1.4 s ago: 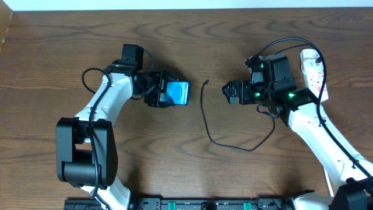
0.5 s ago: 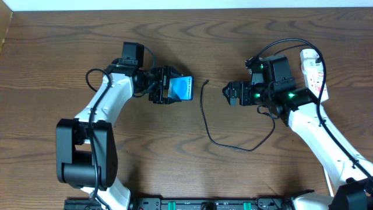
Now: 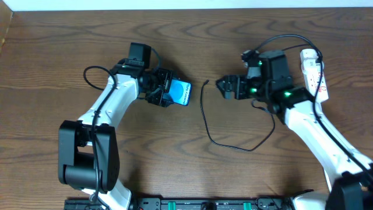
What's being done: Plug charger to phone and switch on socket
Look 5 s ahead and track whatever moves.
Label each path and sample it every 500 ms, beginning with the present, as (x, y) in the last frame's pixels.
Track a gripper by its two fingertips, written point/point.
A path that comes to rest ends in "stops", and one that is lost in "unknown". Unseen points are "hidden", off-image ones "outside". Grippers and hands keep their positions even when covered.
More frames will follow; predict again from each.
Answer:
blue-screen smartphone: (171, 90) (172, 90) (174, 90) (174, 89) (185, 79) (207, 43) (192, 41) (188, 44) (185, 45) (182, 41) (173, 53)
robot's left gripper: (174, 100)/(180, 80) (174, 100)/(180, 81) (176, 101)/(182, 81) (176, 101)/(182, 81) (183, 86)/(190, 68) (188, 57)/(194, 42) (190, 42)/(193, 29) (189, 40)/(192, 28) (188, 35)/(189, 30) (188, 33)/(188, 32) (174, 45)/(175, 45)
robot's right gripper: (216, 83)/(239, 81) (186, 88)/(201, 87) (176, 93)/(184, 93) (180, 91)/(180, 91) (193, 80)/(193, 80) (213, 46)/(213, 46) (197, 45)/(197, 45) (192, 47)/(192, 47) (191, 47)/(191, 47) (191, 45)/(191, 52) (218, 51)/(226, 70)

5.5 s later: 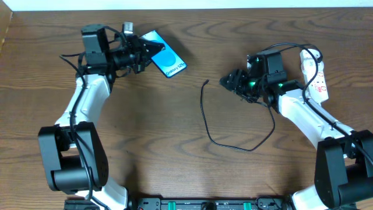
blue-screen smartphone: (163, 54) (160, 53) (157, 53) (154, 53) (154, 52) (154, 52) (154, 51) (153, 47) stops
black charger cable: (256, 104) (256, 104) (256, 104) (256, 104) (256, 103) (256, 103) (254, 102) (245, 99) (241, 98) stops
robot's left gripper: (165, 46)/(165, 46) (156, 45)/(156, 44) (156, 45)/(156, 44) (156, 45)/(156, 44) (156, 45)/(156, 44) (158, 41)/(158, 41) (159, 44)/(159, 43) (159, 40)/(159, 39) stops
robot's right gripper: (221, 81)/(233, 88) (210, 67)/(220, 73) (199, 81)/(207, 86) (195, 84)/(201, 88) (197, 86)/(197, 86) (204, 85)/(204, 85) (193, 95)/(193, 95) (177, 89)/(177, 89) (170, 88)/(170, 88) (169, 85)/(169, 85) (169, 84)/(169, 84)

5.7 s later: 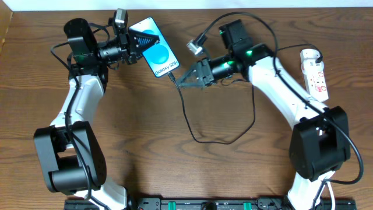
blue-screen smartphone: (154, 47) (163, 71) (170, 92) (174, 102) stops
black charger cable: (242, 98) (245, 106) (250, 114) (252, 118) stops
robot's left gripper: (160, 40)/(160, 40) (161, 60)/(161, 59) (181, 95)/(182, 95) (178, 101)/(180, 100) (170, 98)/(181, 94) (166, 96)/(180, 91) (137, 79)/(156, 72) (120, 67)/(150, 62) stops
robot's right gripper: (179, 82)/(181, 83) (217, 71)/(221, 74) (225, 84)/(230, 85) (223, 86)/(229, 86) (225, 89)/(231, 89) (227, 90)/(234, 90) (230, 89)/(237, 89) (262, 65)/(275, 65) (269, 68)/(282, 68) (271, 69)/(284, 70) (290, 59)/(290, 59)

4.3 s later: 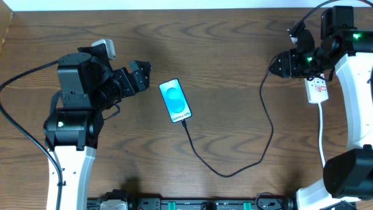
robot's right gripper: (271, 69)/(284, 70) (276, 63)/(283, 64) (327, 53)/(327, 53) (337, 66)/(337, 66) (331, 71)/(331, 71) (326, 69)/(326, 69) (323, 70)/(323, 70) (322, 71)/(322, 71) (321, 72)/(321, 72) (321, 72)/(321, 72) (299, 78)/(299, 78)

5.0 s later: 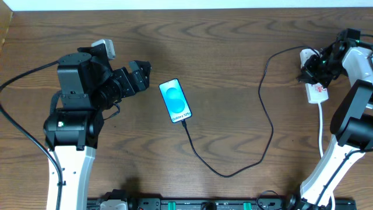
robot's right gripper: (299, 78)/(299, 78) (334, 71)/(334, 71) (322, 48)/(339, 47) (312, 59)/(354, 50) (312, 59)/(354, 51) (310, 64)/(351, 57) (305, 63)/(350, 47) (282, 102)/(323, 86) (267, 122)/(300, 108) (264, 127)/(295, 112) (279, 118)/(314, 113)

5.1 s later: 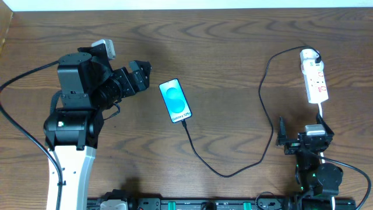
robot's left gripper: (120, 67)/(150, 62) (120, 67)/(150, 62) (111, 68)/(143, 63) (104, 95)/(139, 99) (107, 119)/(140, 124) (104, 120)/(138, 124) (100, 120)/(134, 123) stops

